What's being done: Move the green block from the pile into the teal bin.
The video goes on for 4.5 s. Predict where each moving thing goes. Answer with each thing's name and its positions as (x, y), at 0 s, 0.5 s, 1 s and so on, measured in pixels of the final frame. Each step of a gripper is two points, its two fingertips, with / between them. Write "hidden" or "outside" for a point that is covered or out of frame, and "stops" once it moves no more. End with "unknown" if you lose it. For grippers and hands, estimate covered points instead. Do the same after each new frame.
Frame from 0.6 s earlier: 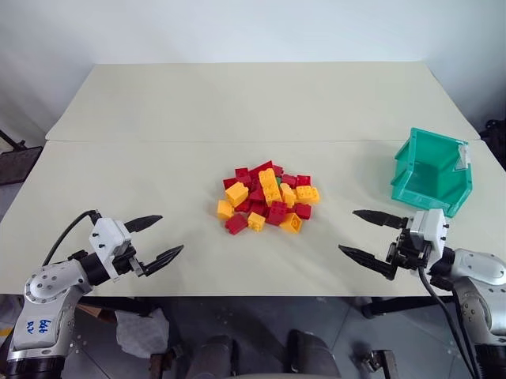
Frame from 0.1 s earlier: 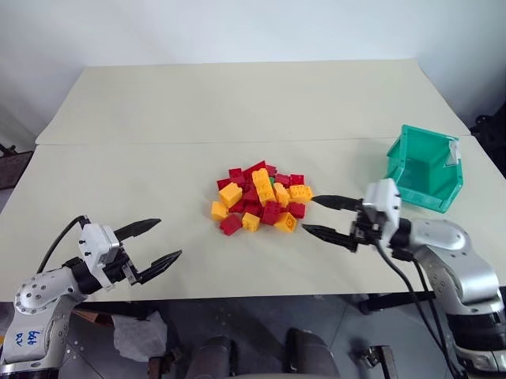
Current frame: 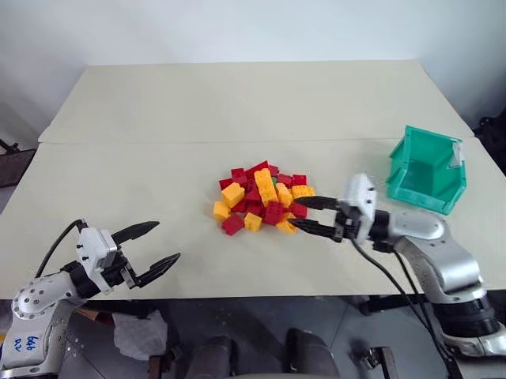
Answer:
green block: (272, 183) (272, 182) (271, 181) (267, 182) (267, 182) (268, 181) (269, 170) (361, 153) (418, 168) (415, 177)
yellow curved block: (263, 178) (276, 166) (288, 153) (294, 146) (295, 147) hidden hidden (300, 147) (302, 148) (304, 148)
red curved block: (257, 170) (253, 162) (247, 157) (244, 157) (245, 157) (245, 157) (246, 157) (249, 156) (251, 156) (254, 156)
red square block: (273, 213) (271, 214) (269, 215) (247, 238) (223, 270) (225, 271) (225, 271) (227, 270) stops
yellow square block: (268, 194) (272, 197) (273, 199) (267, 208) (263, 218) (263, 218) (263, 218) (266, 217) stops
left gripper: (160, 223)/(181, 253) (165, 220)/(188, 249) (169, 216)/(194, 245) (173, 213)/(197, 241) (176, 211)/(199, 239) (179, 209)/(204, 238) (185, 206)/(208, 236) (210, 198)/(228, 231) (223, 194)/(239, 229) (199, 202)/(216, 235)
right gripper: (293, 200)/(286, 220) (290, 184)/(290, 199) (283, 173)/(288, 183) (276, 172)/(276, 183) (275, 165)/(269, 181) (266, 167)/(258, 185) (266, 158)/(260, 175) (368, 141)/(352, 154) (443, 148)/(417, 154) (404, 177)/(383, 197)

